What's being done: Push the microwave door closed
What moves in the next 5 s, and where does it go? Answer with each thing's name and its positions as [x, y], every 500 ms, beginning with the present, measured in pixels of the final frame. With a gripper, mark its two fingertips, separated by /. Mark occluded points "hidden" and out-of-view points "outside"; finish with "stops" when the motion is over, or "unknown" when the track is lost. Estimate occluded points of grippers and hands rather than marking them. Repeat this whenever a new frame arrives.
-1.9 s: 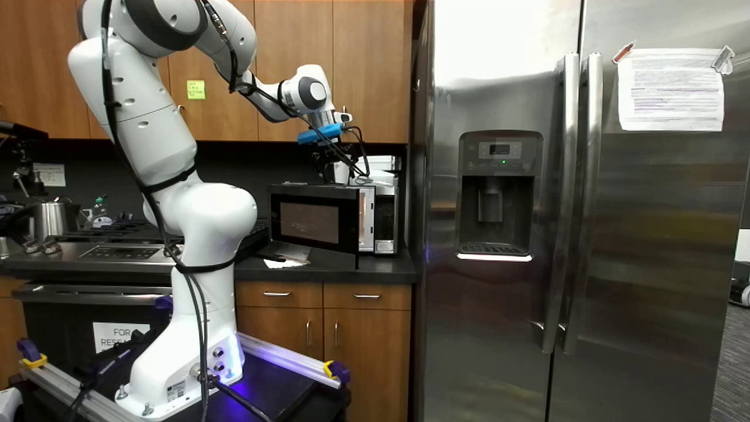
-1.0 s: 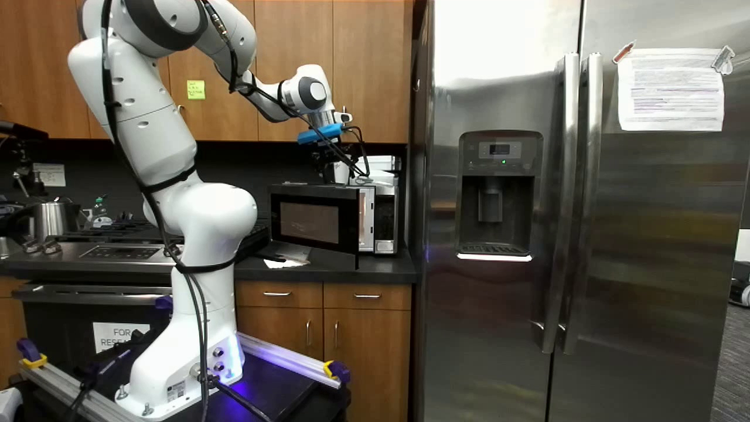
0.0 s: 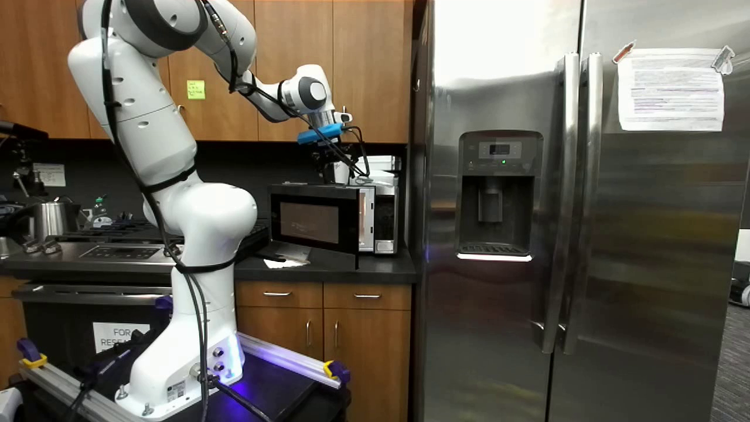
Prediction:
gripper: [353, 178]/[329, 183] [353, 178]/[329, 183] [353, 178]/[329, 183] [353, 177]/[330, 182] [356, 176]/[334, 181] [354, 178]/[334, 182] [349, 181]/[331, 184] [346, 182]/[326, 184] [341, 186]/[322, 187] stops

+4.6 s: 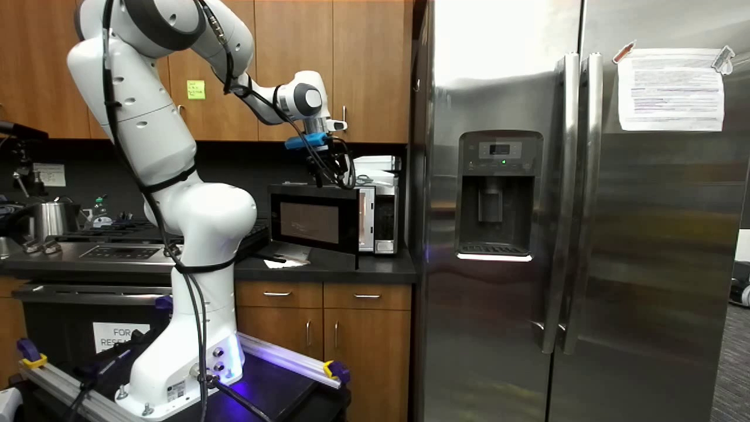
gripper: [341, 186]/[322, 187] [336, 190]/[327, 190] [325, 190]/[325, 190] [317, 221]/[316, 221] [320, 250]/[320, 250] [338, 232]/[338, 232] [338, 227]/[338, 227] [347, 220]/[347, 220] [337, 216]/[337, 216] [340, 196]/[340, 196] [341, 197]/[341, 197]

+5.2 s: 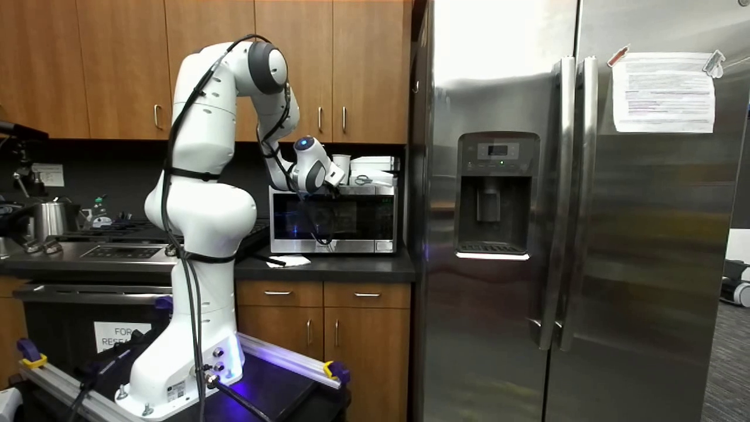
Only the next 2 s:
gripper: [341, 197]/[341, 197] [330, 218]/[329, 218] [311, 222]/[311, 221] [290, 219]/[290, 219] [287, 211]/[285, 210]

